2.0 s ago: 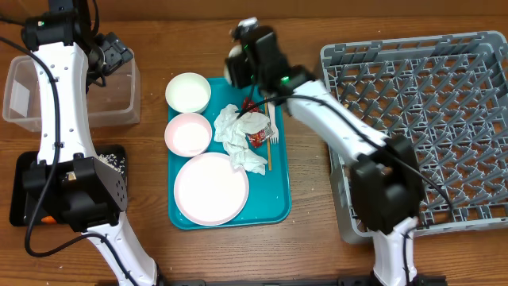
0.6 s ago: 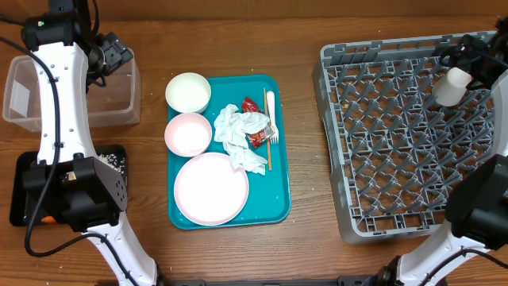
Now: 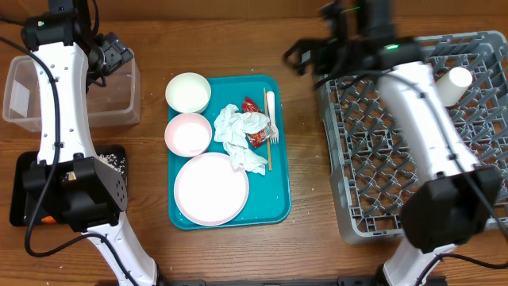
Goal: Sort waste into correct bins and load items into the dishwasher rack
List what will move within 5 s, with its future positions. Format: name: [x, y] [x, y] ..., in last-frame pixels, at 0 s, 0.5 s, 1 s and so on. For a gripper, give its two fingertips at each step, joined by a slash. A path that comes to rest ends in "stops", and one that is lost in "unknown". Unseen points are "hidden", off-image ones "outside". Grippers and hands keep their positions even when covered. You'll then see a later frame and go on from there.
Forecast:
robot's right gripper: [276, 65]/[308, 62] [227, 118]/[258, 106] [238, 119]/[269, 110] [245, 125]/[268, 119] [248, 113]/[269, 107] [260, 98]/[280, 95] [258, 109]/[271, 107] [263, 110]/[269, 109] [252, 92]/[288, 88] [392, 54]/[429, 76] [456, 59]/[489, 91]

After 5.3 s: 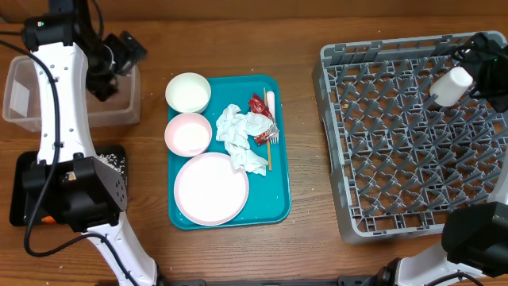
red wrapper: [261, 120] [261, 120] [261, 120] [261, 120] [262, 120] [269, 114] [220, 90] [137, 88] [105, 96] stops
robot's left gripper: [119, 90]/[146, 59] [251, 98]/[290, 98] [255, 117]/[289, 109] [260, 111]/[280, 107] [266, 110]/[272, 108] [270, 104]/[270, 104] [242, 77]/[242, 76] [104, 69]/[106, 67] [111, 78]/[138, 50] [222, 112]/[261, 113] [236, 122]/[270, 122]

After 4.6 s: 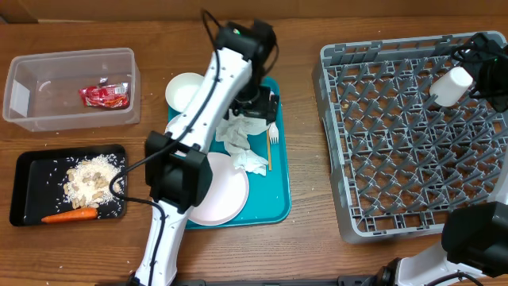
crumpled white napkin: [240, 126] [240, 126] [237, 126] [197, 75] [100, 94] [79, 102] stops
crumpled white napkin: [247, 156] [247, 156] [248, 157] [248, 157] [248, 157] [248, 157] [248, 157] [248, 157] [248, 159] [196, 79] [118, 83]
robot's left gripper: [229, 119]/[267, 123] [233, 124]/[266, 125] [242, 126]/[244, 126] [222, 70]/[222, 70] [58, 81]/[90, 53] [143, 78]/[174, 63] [229, 127]/[266, 129] [229, 149]/[262, 151] [246, 148]/[247, 148] [201, 66]/[201, 66] [49, 93]/[71, 60]

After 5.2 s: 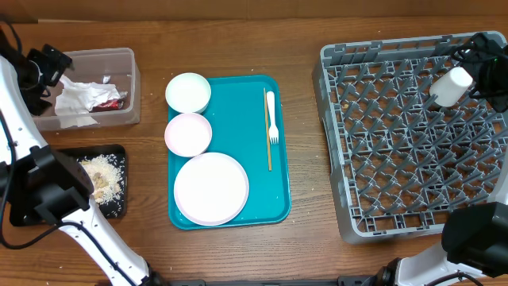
pink plate: [211, 189] [211, 189] [211, 189] [211, 189] [211, 189] [211, 189] [221, 190] [243, 151] [307, 116] [371, 81] [435, 46]
robot's left gripper: [53, 103]/[72, 69] [49, 106]/[71, 72] [41, 109]/[65, 76] stops
robot's right gripper: [456, 59]/[489, 91] [456, 59]/[489, 91] [411, 29]/[433, 55] [241, 132]/[277, 119] [233, 177]/[261, 160] [239, 181]/[252, 173] [254, 177]/[254, 176] [284, 138]/[284, 137] [428, 68]/[429, 68] [465, 60]/[465, 60] [481, 55]/[481, 55]

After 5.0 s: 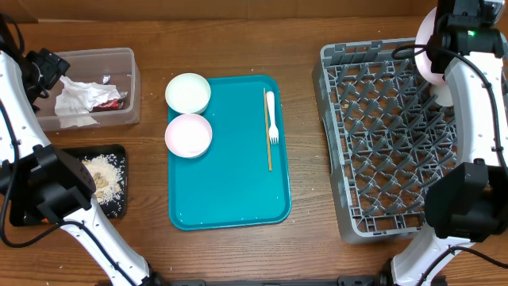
pink plate: [435, 46] [432, 63] [433, 69] stops
small pink bowl: [188, 136] [188, 136] [188, 136] [188, 136] [188, 136] [191, 138] [196, 141] [217, 138] [301, 110] [372, 97] [426, 105]
robot's right gripper: [481, 55]/[481, 55] [469, 70]/[471, 70] [378, 62]/[422, 62] [227, 90]/[260, 80] [180, 157]/[201, 140] [168, 172]/[185, 152] [187, 171]/[197, 158] [196, 168]/[198, 166] [247, 109]/[248, 109] [397, 78]/[397, 78] [459, 94]/[459, 94]

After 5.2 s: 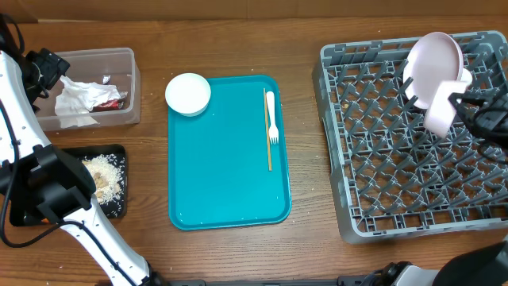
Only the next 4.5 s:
small pink bowl: [444, 108] [427, 112] [423, 116] [429, 127] [434, 142] [434, 148] hidden [434, 149] stops
robot's right gripper: [449, 97]/[449, 97] [435, 103]/[435, 103] [429, 109]/[429, 109] [445, 118]/[445, 120] [475, 132]/[478, 144] [461, 117]/[464, 120] [342, 67]/[373, 80] [209, 91]/[236, 88] [192, 88]/[217, 85] [196, 101]/[215, 100]

